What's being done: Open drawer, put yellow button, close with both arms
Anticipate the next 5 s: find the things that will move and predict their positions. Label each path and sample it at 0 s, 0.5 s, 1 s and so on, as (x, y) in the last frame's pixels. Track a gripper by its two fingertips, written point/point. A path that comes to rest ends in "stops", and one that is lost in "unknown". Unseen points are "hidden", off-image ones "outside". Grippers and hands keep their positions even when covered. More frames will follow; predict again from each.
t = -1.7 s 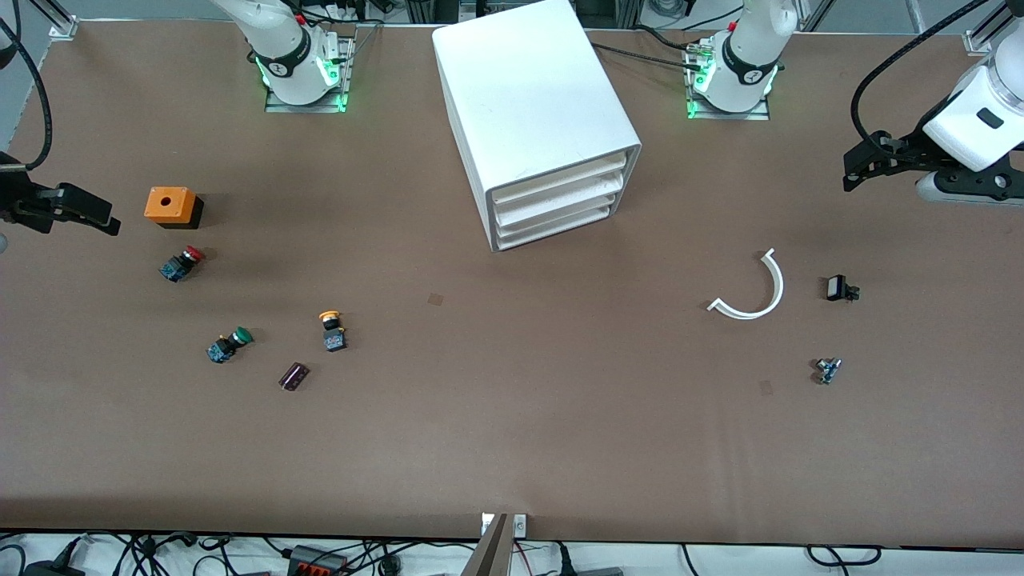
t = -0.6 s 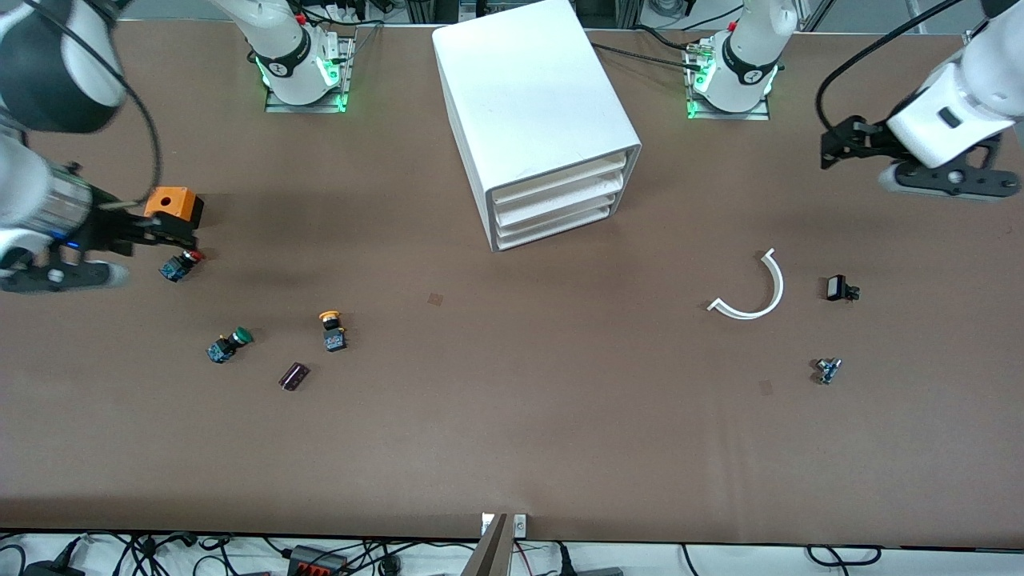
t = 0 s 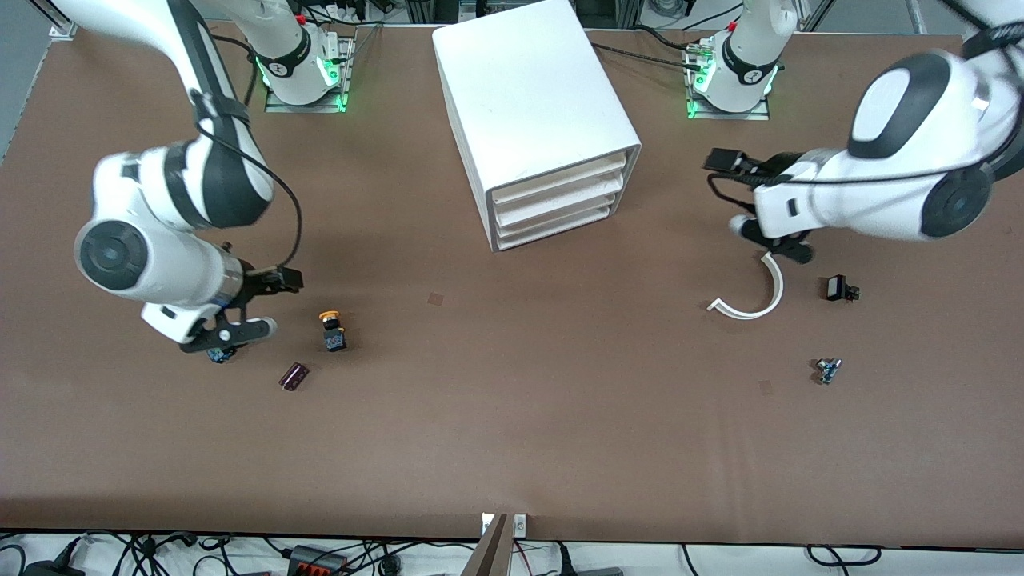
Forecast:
yellow push button: (333, 330) (333, 330) (333, 330) (333, 330) (332, 333) (332, 351) (385, 328) (439, 303) (527, 238) (566, 211) (570, 213)
white drawer: (539, 128) (539, 128) (539, 128) (540, 131) (549, 148) (571, 191) stops
robot's left gripper: (707, 163)/(748, 185) (628, 193)/(647, 224) (589, 178)/(597, 206) (580, 171)/(582, 182) (594, 190)/(594, 196) (616, 233)/(617, 239) (648, 224)/(655, 250) (699, 242)/(732, 258) (772, 274)/(822, 284) (815, 267)/(874, 274) (828, 245)/(890, 248)
robot's right gripper: (242, 299)/(292, 289) (290, 321)/(336, 311) (304, 324)/(347, 316) (310, 331)/(352, 323) (320, 329)/(343, 325) (307, 348)/(327, 345) (316, 342)/(340, 335) (425, 296)/(449, 288) (515, 231)/(537, 223) (550, 209)/(571, 202) (554, 210)/(574, 203)

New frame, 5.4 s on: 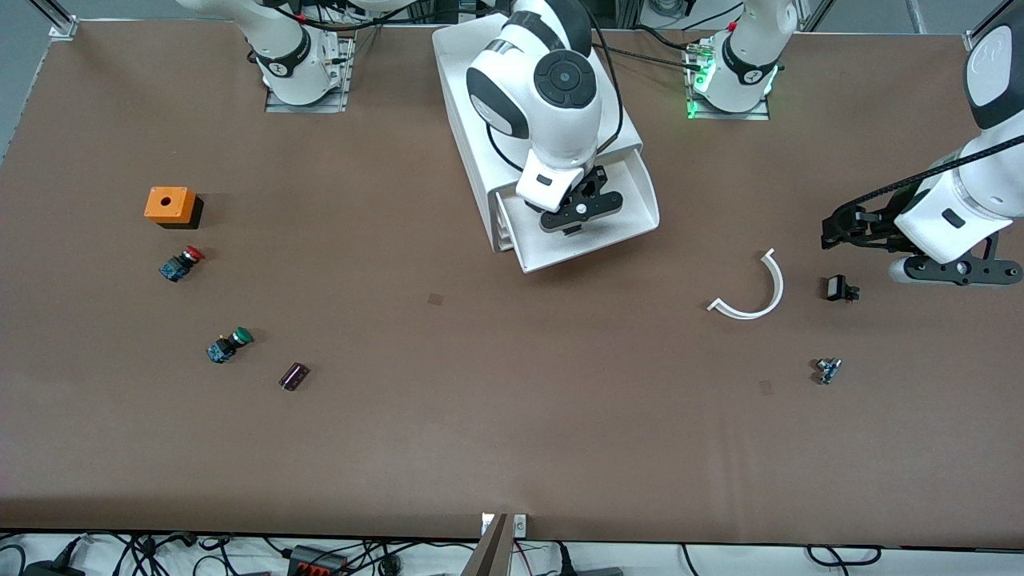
yellow push button: hidden (565, 214) (565, 214) (565, 214) (565, 214) (565, 214) (553, 188) hidden hidden hidden hidden
white drawer: (570, 192) (570, 192) (570, 192) (570, 192) (570, 192) (570, 192) (555, 164) (546, 143) (540, 130) stops
robot's left gripper: (825, 244)/(886, 247) (826, 243)/(888, 246) (823, 242)/(884, 244) (739, 264)/(792, 256) (628, 282)/(676, 268) (582, 266)/(627, 250) (561, 242)/(606, 228) (550, 214)/(594, 201) (541, 200)/(585, 187) (540, 199)/(585, 186) (613, 233)/(663, 221)
robot's right gripper: (553, 213)/(573, 208) (542, 220)/(590, 208) (456, 276)/(513, 272) (268, 330)/(327, 334) (154, 341)/(213, 350) (32, 284)/(95, 295) (21, 240)/(87, 247) (44, 230)/(107, 236) (47, 226)/(110, 231) (46, 219)/(111, 221) (47, 218)/(112, 220)

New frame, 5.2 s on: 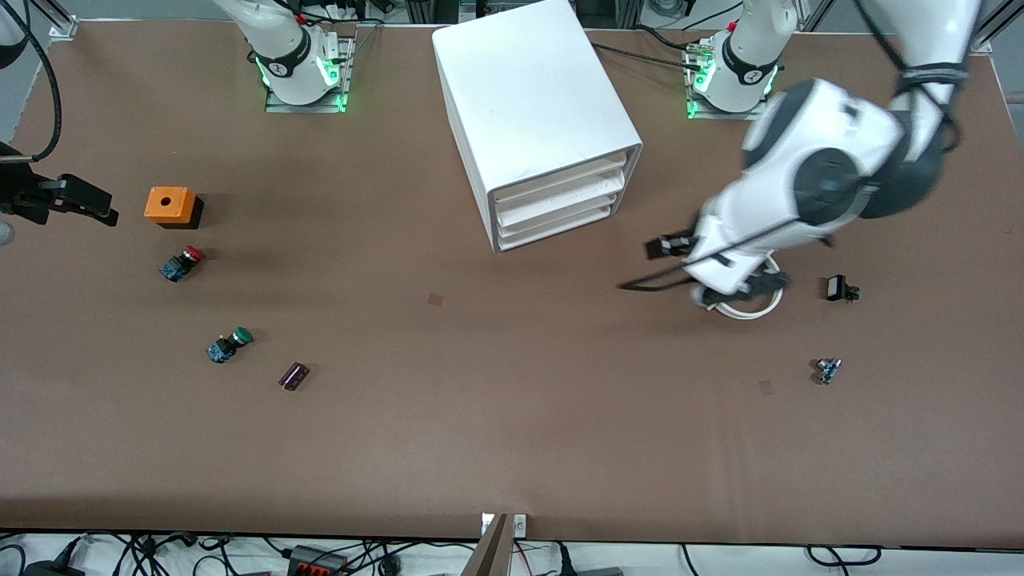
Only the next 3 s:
robot's left gripper: (655, 252)/(706, 241) (746, 246)/(806, 250) (834, 214)/(899, 221) (847, 196)/(914, 205) stops

